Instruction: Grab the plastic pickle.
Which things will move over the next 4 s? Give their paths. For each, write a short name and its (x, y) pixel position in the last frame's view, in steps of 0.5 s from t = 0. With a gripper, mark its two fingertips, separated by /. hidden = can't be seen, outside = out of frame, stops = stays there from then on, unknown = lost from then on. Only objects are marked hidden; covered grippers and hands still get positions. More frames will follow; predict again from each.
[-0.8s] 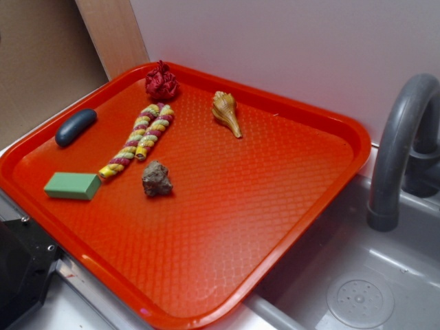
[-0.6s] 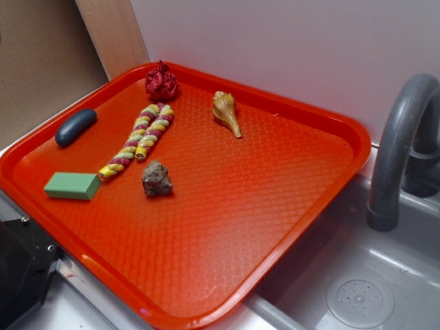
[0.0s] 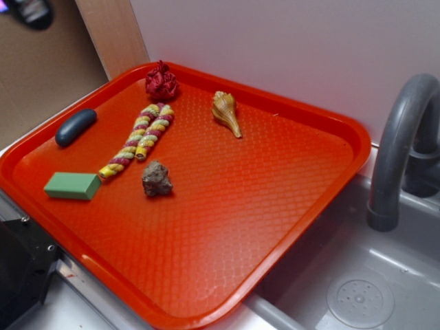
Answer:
dark green plastic pickle: (76, 127) (76, 127) (76, 127) (76, 127) (76, 127) (76, 127) (80, 106) (85, 80) (90, 54)
robot's right gripper: (23, 15)/(46, 27) (56, 7)/(85, 17) (65, 62)/(92, 75) (66, 92)/(94, 109) (64, 111)/(91, 128) (65, 119)/(93, 136) (77, 125)/(93, 135) (73, 121)/(88, 133) (94, 60)/(111, 73)

